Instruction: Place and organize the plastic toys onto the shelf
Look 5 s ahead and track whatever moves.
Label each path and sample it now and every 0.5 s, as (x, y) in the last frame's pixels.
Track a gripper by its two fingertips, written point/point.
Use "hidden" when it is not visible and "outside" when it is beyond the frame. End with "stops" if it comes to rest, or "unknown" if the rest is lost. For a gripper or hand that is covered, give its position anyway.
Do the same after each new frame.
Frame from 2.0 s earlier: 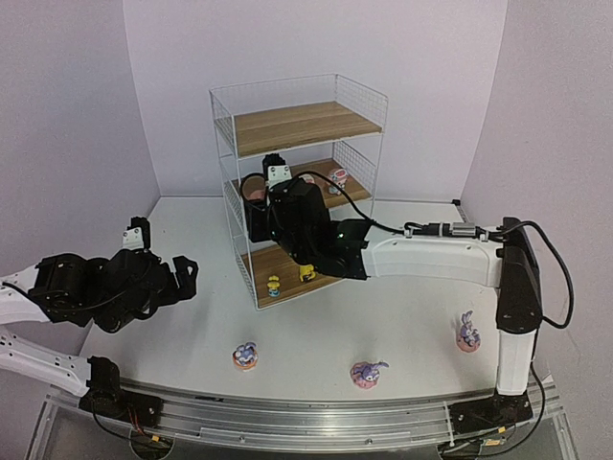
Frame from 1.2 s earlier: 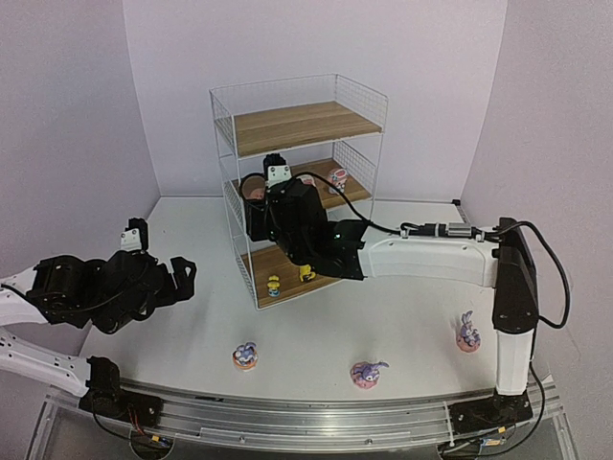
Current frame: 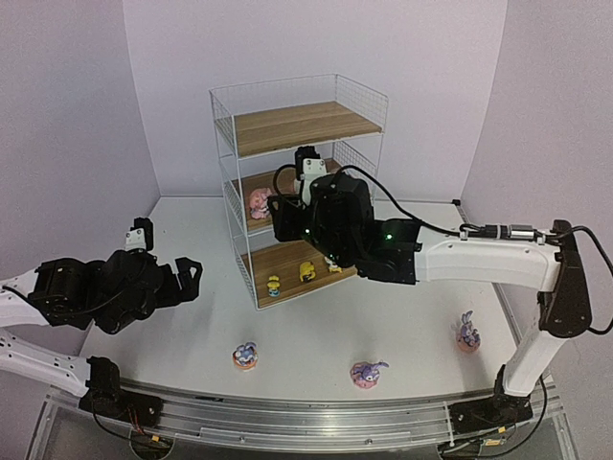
robot's left gripper: (159, 277)/(200, 269) (160, 278)/(200, 271) (159, 279)/(199, 271) (158, 279)/(198, 271) (158, 279)/(198, 271) (159, 280)/(199, 273) (165, 280)/(204, 272) (177, 287)/(215, 282) (202, 298)/(238, 301) (217, 299)/(250, 309) (221, 298)/(253, 309)
robot's right gripper: (270, 201)/(287, 201) (262, 206)/(279, 205) (258, 209)/(274, 208) (257, 208)/(273, 207) (254, 208)/(271, 208) (251, 208)/(270, 209) (269, 213)/(297, 213) (343, 235)/(387, 228) (422, 272)/(458, 281) (449, 304)/(484, 316) (454, 319)/(478, 324)

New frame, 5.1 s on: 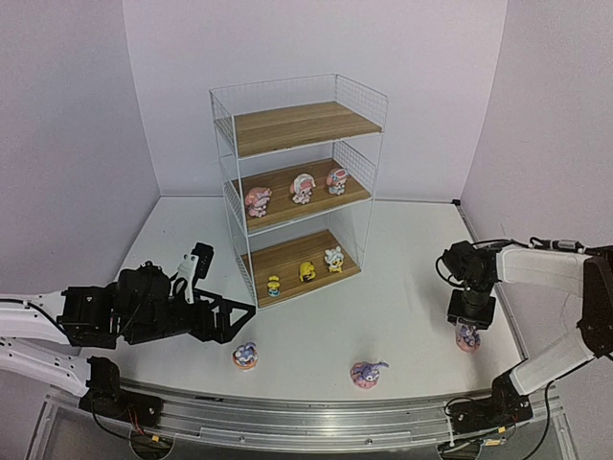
purple bunny on pink donut: (467, 334) (441, 315) (415, 295) (371, 297) (366, 296) (364, 293) (356, 280) (339, 259) (331, 249) stops
robot's left gripper: (221, 300)/(253, 310) (220, 299)/(252, 310) (293, 298)/(319, 327) (352, 294)/(375, 327) (359, 299)/(376, 327) (361, 304)/(374, 324) (357, 296)/(368, 313) (347, 270)/(344, 291) (342, 263)/(344, 283) stops
robot's right gripper: (456, 322)/(475, 326) (468, 321)/(475, 323) (425, 279)/(430, 284) (375, 277)/(379, 284) (369, 278)/(373, 285) (369, 279)/(374, 289) (392, 235)/(392, 252) (390, 256)/(373, 248) (352, 256)/(339, 240) (329, 258)/(324, 243) (324, 244)/(323, 237)

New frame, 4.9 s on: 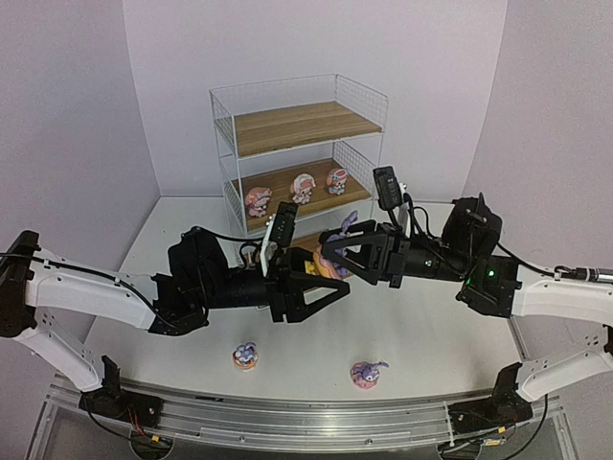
purple bunny on pink donut: (334, 252) (341, 230) (344, 160) (350, 125) (347, 115) (343, 110) (338, 109) stops
robot's left gripper: (343, 266)/(347, 284) (338, 259)/(348, 283) (268, 246)/(295, 258) (236, 265)/(271, 274) (238, 268)/(272, 277) (237, 273)/(272, 283) (237, 273)/(271, 282) (234, 273)/(268, 282) (234, 273)/(267, 281) stops
robot's right gripper: (323, 248)/(322, 239) (322, 232)/(326, 229) (340, 129)/(357, 131) (330, 119)/(348, 115) (334, 108)/(349, 105) (329, 103)/(344, 99) (325, 111)/(344, 106) (323, 109)/(339, 104) (320, 108)/(345, 101) (319, 102)/(354, 94) (387, 155)/(417, 160)

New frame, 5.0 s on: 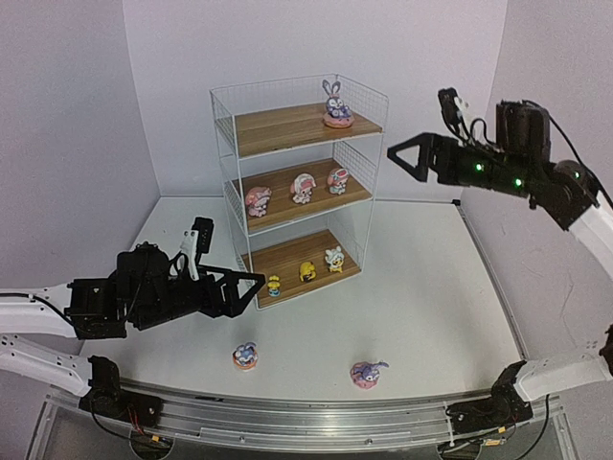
purple bunny on pink base: (367, 374) (367, 374) (367, 374) (366, 374) (363, 369) (356, 312) (340, 184) (325, 128) (318, 122) (310, 119) (309, 114)
robot's left gripper: (231, 273)/(262, 279) (233, 290)/(264, 296) (239, 297)/(269, 303) (243, 298)/(273, 304) stops
robot's right gripper: (387, 155)/(417, 160) (369, 350)/(405, 339) (360, 364)/(396, 357) (356, 374)/(377, 370) (361, 370)/(372, 368) (357, 324)/(369, 324) (346, 166)/(360, 170) (323, 121)/(338, 123) (318, 115)/(331, 117) (309, 115)/(322, 117) (300, 110)/(320, 114)

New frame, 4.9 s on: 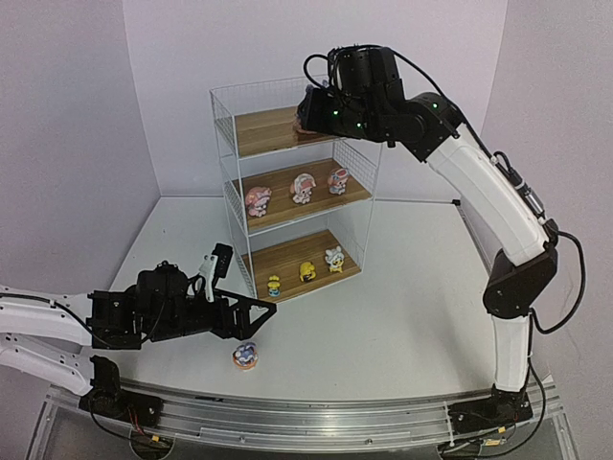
purple bunny on pink base: (309, 114) (305, 114) (300, 113) stops
robot's right gripper: (300, 110)/(321, 114) (299, 109)/(314, 111) (295, 113)/(305, 113) (288, 115)/(310, 114) (299, 106)/(337, 107) (270, 127)/(302, 128) (275, 118)/(311, 117) (281, 113)/(315, 115) (282, 110)/(315, 112) (288, 113)/(320, 117) (287, 97)/(318, 104)

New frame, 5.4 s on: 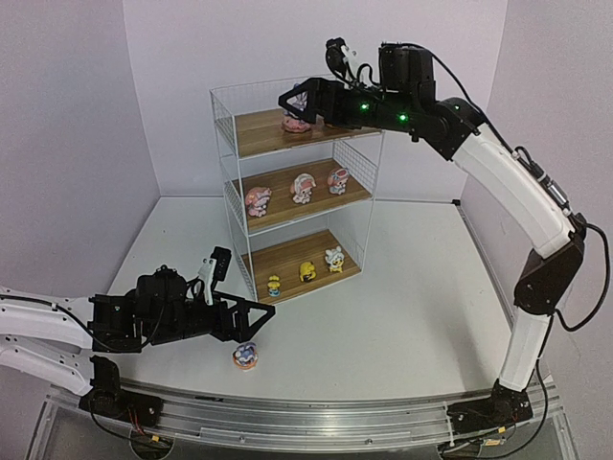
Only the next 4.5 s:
robot's right gripper: (281, 101)/(311, 107) (280, 103)/(312, 109) (282, 102)/(314, 107) (283, 103)/(313, 107) (288, 103)/(313, 106) (291, 104)/(312, 106) (293, 107)/(307, 108) (293, 107)/(305, 108) (289, 108)/(304, 108) (288, 107)/(308, 107)

